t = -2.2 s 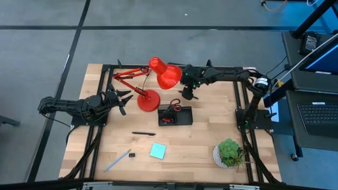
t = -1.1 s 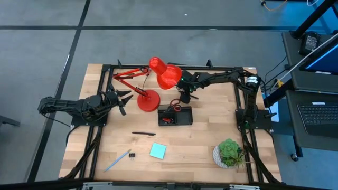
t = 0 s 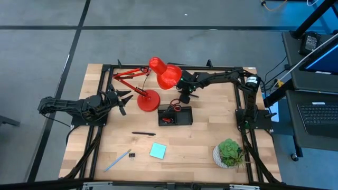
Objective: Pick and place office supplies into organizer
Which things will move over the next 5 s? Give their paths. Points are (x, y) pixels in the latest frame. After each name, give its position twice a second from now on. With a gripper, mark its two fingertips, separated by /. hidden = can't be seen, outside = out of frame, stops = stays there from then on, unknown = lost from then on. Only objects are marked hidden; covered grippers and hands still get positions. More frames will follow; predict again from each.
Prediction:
robot's right gripper: (183, 94)/(183, 93) (182, 93)/(182, 92) (183, 93)/(183, 92) (185, 88)/(186, 85) (185, 88)/(186, 84) (183, 88)/(186, 82) (183, 87)/(187, 82) (184, 88)/(188, 82) stops

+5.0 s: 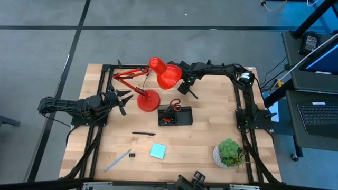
black pen: (190, 92) (190, 92) (191, 91) (192, 90) (193, 90) (193, 89) (194, 89) (196, 85) (203, 86) (197, 93) (177, 103)
robot's right gripper: (184, 88)/(187, 84) (184, 88)/(187, 85) (185, 87)/(186, 86) (186, 88)/(186, 87) (186, 86)/(186, 85) (184, 85)/(185, 84) (185, 86)/(185, 85) (185, 83)/(185, 82) (195, 77)/(195, 76) (191, 91)/(191, 90) (171, 102)/(171, 101)

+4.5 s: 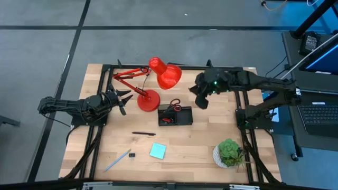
black pen: (197, 93) (177, 103) (166, 107) (161, 108) (160, 105) (161, 104) (164, 107) (166, 108) stops
robot's right gripper: (191, 91)/(191, 90) (171, 102)/(171, 101) (159, 109)/(159, 108) (154, 109)/(154, 108) (152, 103)/(152, 102) (153, 102)/(153, 101) (158, 104)/(158, 104) (161, 105)/(161, 104) (161, 106)/(161, 102) (164, 105)/(164, 99) (177, 110)/(177, 103)

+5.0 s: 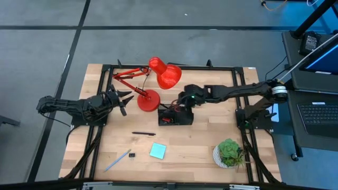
robot's left gripper: (132, 92)/(133, 96) (132, 93)/(134, 96) (133, 95)/(135, 98) (135, 98)/(136, 101) (135, 99)/(136, 102) (136, 100)/(137, 107) (143, 109)/(142, 118) (154, 121)/(153, 129) (154, 125)/(154, 133) (154, 128)/(154, 136) (153, 129)/(153, 136)
robot's right gripper: (177, 110)/(177, 103) (189, 108)/(189, 101) (197, 110)/(197, 104) (202, 110)/(202, 103) (203, 103)/(203, 97) stops

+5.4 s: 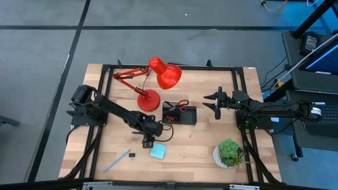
dark maroon pen: (144, 134) (144, 134) (144, 134) (144, 134) (144, 134) (144, 134) (144, 134) (155, 126) (169, 115) (178, 105) (177, 105)
robot's left gripper: (155, 133)/(155, 139) (152, 130)/(152, 137) (151, 131)/(151, 135) (151, 131)/(150, 136) (151, 130)/(151, 135) (151, 131)/(151, 134) (152, 132)/(152, 133) (156, 129)/(156, 131) (171, 113)/(172, 115) (180, 100)/(181, 102) (182, 98)/(183, 100)

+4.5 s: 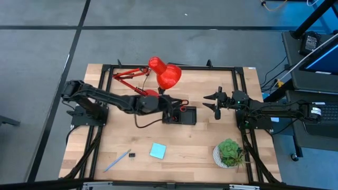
robot's left gripper: (180, 100)/(181, 102) (182, 98)/(183, 100) (176, 101)/(177, 103) (174, 102)/(174, 104) (175, 104)/(176, 106) (175, 103)/(177, 107) (176, 110)/(177, 116) (165, 130)/(164, 136) (151, 148)/(149, 154) (138, 157)/(136, 162) (140, 161)/(139, 165)

